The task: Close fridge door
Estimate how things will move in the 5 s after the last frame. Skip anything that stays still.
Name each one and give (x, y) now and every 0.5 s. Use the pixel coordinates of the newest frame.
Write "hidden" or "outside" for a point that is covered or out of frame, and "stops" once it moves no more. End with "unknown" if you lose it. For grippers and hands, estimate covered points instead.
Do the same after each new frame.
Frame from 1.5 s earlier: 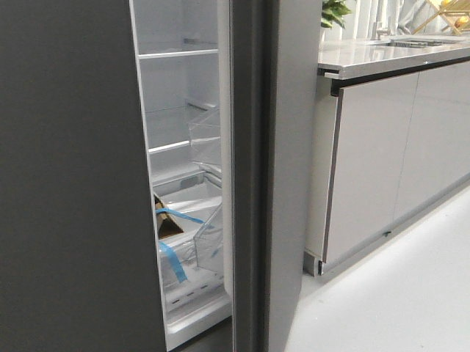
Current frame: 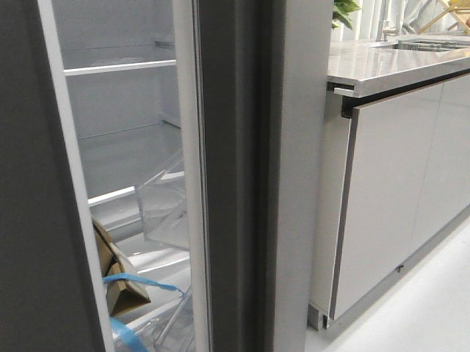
dark gray fridge door: (250, 173) (245, 175) (241, 175) (238, 175) (238, 175) (238, 175) (238, 175) (238, 175) (238, 175) (232, 174) (224, 172)

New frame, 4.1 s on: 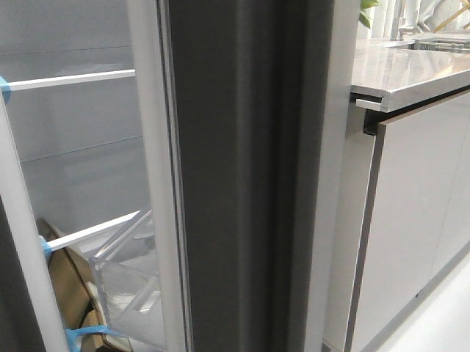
dark gray fridge door: (238, 175) (230, 173) (223, 171) (199, 169) (187, 170) (175, 170) stops

